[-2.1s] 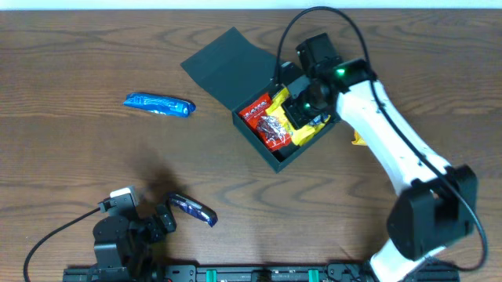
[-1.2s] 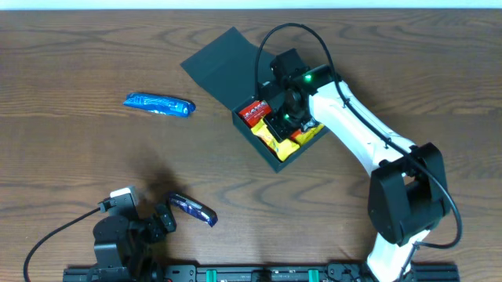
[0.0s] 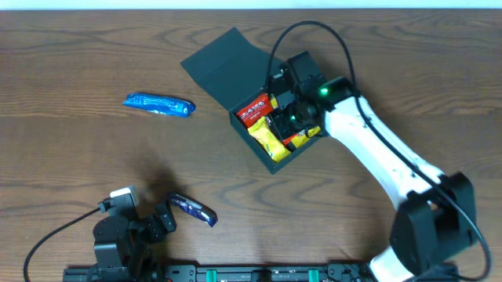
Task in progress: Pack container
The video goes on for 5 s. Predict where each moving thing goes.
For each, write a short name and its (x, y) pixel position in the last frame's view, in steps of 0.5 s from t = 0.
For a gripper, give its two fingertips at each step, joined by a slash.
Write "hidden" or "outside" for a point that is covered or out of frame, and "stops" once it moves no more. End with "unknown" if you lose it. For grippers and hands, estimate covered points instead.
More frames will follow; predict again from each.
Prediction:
robot's right gripper: (277, 125)/(277, 125) (323, 123)/(323, 123) (359, 142)/(374, 172) (376, 126)/(380, 163) (375, 123)/(373, 158) (374, 113)/(371, 148) (369, 121)/(368, 151) (367, 124)/(366, 147) (367, 128)/(366, 144) (366, 129)/(367, 143) (369, 127)/(372, 140)

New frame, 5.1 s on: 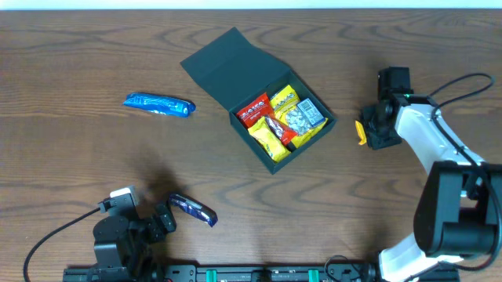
small yellow snack packet: (369, 131) (369, 125) (350, 119) (315, 115) (300, 120) (292, 128) (291, 134) stops
robot's right gripper: (368, 126)/(372, 139) (366, 118)/(373, 129) (346, 114)/(357, 121) (307, 112)/(319, 113) (287, 129)/(297, 125) (288, 132)/(297, 126) (285, 139)/(291, 133) (286, 143)/(286, 143) (281, 141)/(281, 141) (286, 135)/(286, 135) (287, 132)/(287, 132)

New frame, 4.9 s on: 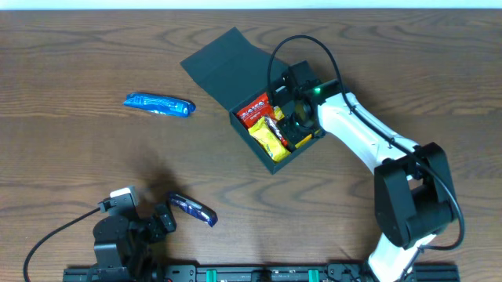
robot's left gripper: (131, 207)/(167, 198) (131, 207)/(167, 198) (131, 207)/(167, 198) (131, 207)/(167, 198) (131, 207)/(167, 198) (129, 202)/(167, 194) (103, 187)/(148, 179) (104, 154)/(152, 147) (173, 57)/(197, 32) (264, 81)/(269, 76) (252, 102)/(252, 101)
robot's right gripper: (289, 133)/(289, 133) (299, 116)/(299, 116) (330, 108)/(330, 108) (345, 132)/(381, 119) (334, 143)/(373, 124) (331, 146)/(367, 129) stops

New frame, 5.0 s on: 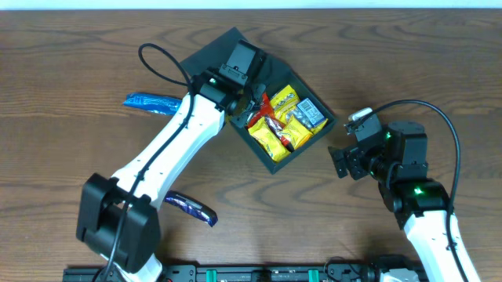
dark green box with open lid: (258, 101) (258, 101) (254, 100) (253, 93) (252, 85) (252, 78) stops
long yellow snack packet: (268, 139) (268, 139) (261, 139) (251, 131) (240, 122) (230, 113) stops
small yellow snack packet: (295, 132) (295, 132) (289, 132) (278, 128) (267, 124) (256, 120) stops
red candy bag: (266, 120) (266, 120) (261, 119) (254, 113) (246, 106) (239, 99) stops
yellow and silver candy bag: (297, 116) (297, 116) (291, 115) (285, 112) (278, 108) (271, 104) stops
robot's left gripper: (252, 101)/(253, 101) (244, 109)/(244, 108) (232, 110)/(232, 110) (223, 90)/(223, 90) (218, 79)/(218, 78) (214, 61)/(215, 61) (176, 101)/(177, 99) (146, 119)/(149, 88) (155, 119)/(155, 89) (161, 122)/(164, 95) (151, 118)/(154, 91)

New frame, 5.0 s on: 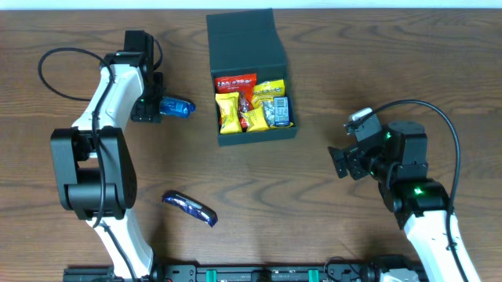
bright blue cookie pack: (159, 104) (160, 105) (160, 107) (162, 103) (165, 95) (165, 79) (187, 63) (226, 69) (246, 75) (251, 72) (251, 75)
robot's left gripper: (151, 118)/(154, 91) (157, 122)/(161, 97) (158, 114)/(160, 100) (163, 107)/(165, 98) (165, 102)/(169, 94) (162, 79)/(166, 74) (173, 56)/(179, 53) (234, 69)/(240, 73) (245, 73)/(246, 79) (253, 62)/(253, 67) (251, 69)/(250, 74)

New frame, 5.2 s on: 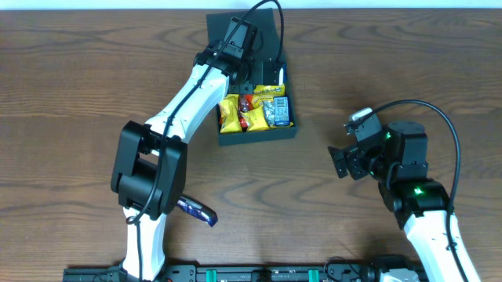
robot's left gripper: (251, 70)/(251, 75) (253, 69)/(253, 78) (257, 53)/(258, 66) (227, 50)/(246, 75) (145, 153)/(193, 135) (154, 197)/(185, 159) (175, 222)/(196, 186) (189, 227)/(206, 192) (183, 231)/(197, 200) (186, 222)/(198, 194) (191, 211)/(197, 198)

